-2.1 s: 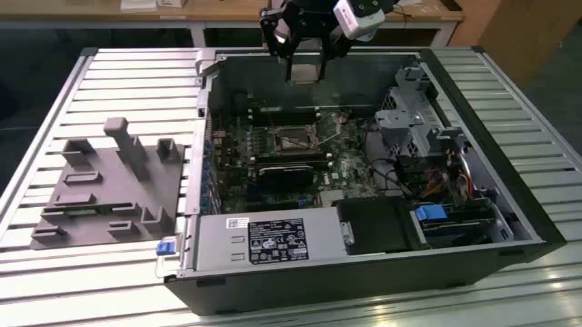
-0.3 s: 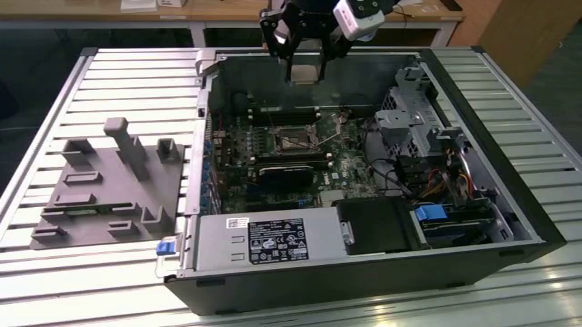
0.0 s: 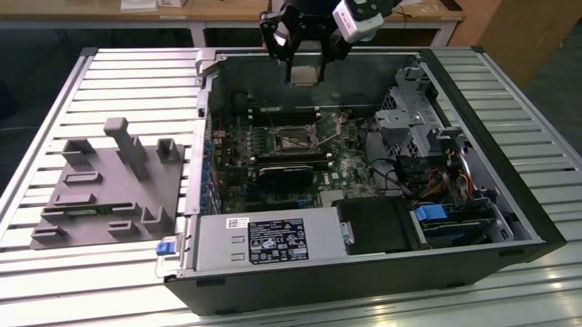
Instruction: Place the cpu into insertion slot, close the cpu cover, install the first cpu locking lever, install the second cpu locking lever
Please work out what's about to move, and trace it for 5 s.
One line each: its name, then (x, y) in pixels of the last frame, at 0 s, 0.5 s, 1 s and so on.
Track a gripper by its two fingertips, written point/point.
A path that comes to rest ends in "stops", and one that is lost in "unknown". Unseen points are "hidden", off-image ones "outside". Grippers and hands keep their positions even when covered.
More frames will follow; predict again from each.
silver CPU chip: (304, 75) (303, 79) (302, 82) (302, 86) (302, 89) (302, 92) (302, 96) (302, 99) (302, 102) stops
gripper: (318, 78)/(291, 78) (318, 81)/(290, 81) (316, 85)/(289, 85) (316, 89)/(290, 89) (316, 92)/(290, 92) (316, 96)/(290, 94) (316, 99)/(290, 97) (317, 103)/(291, 99) (317, 106)/(292, 101) (317, 109)/(293, 102) (317, 113)/(294, 104)

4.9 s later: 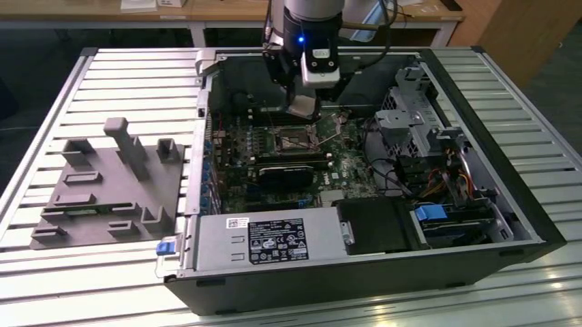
silver CPU chip: (302, 106) (302, 109) (302, 111) (302, 114) (303, 116) (303, 118) (303, 120) (303, 122) stops
gripper: (317, 112)/(294, 104) (317, 115)/(295, 106) (317, 118)/(296, 107) (316, 121)/(297, 109) (316, 123)/(298, 110) (316, 126)/(299, 112) (315, 128)/(301, 114) (314, 131)/(302, 115) (313, 133)/(303, 117) stops

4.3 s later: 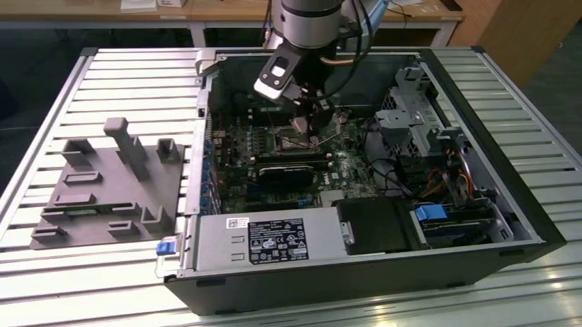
gripper: (313, 134)/(304, 118) (312, 136)/(304, 119) (309, 137)/(303, 120) (309, 138)/(303, 121) (307, 139)/(303, 122) (305, 138)/(301, 121) (304, 137)/(300, 120) (303, 138)/(299, 121) stops

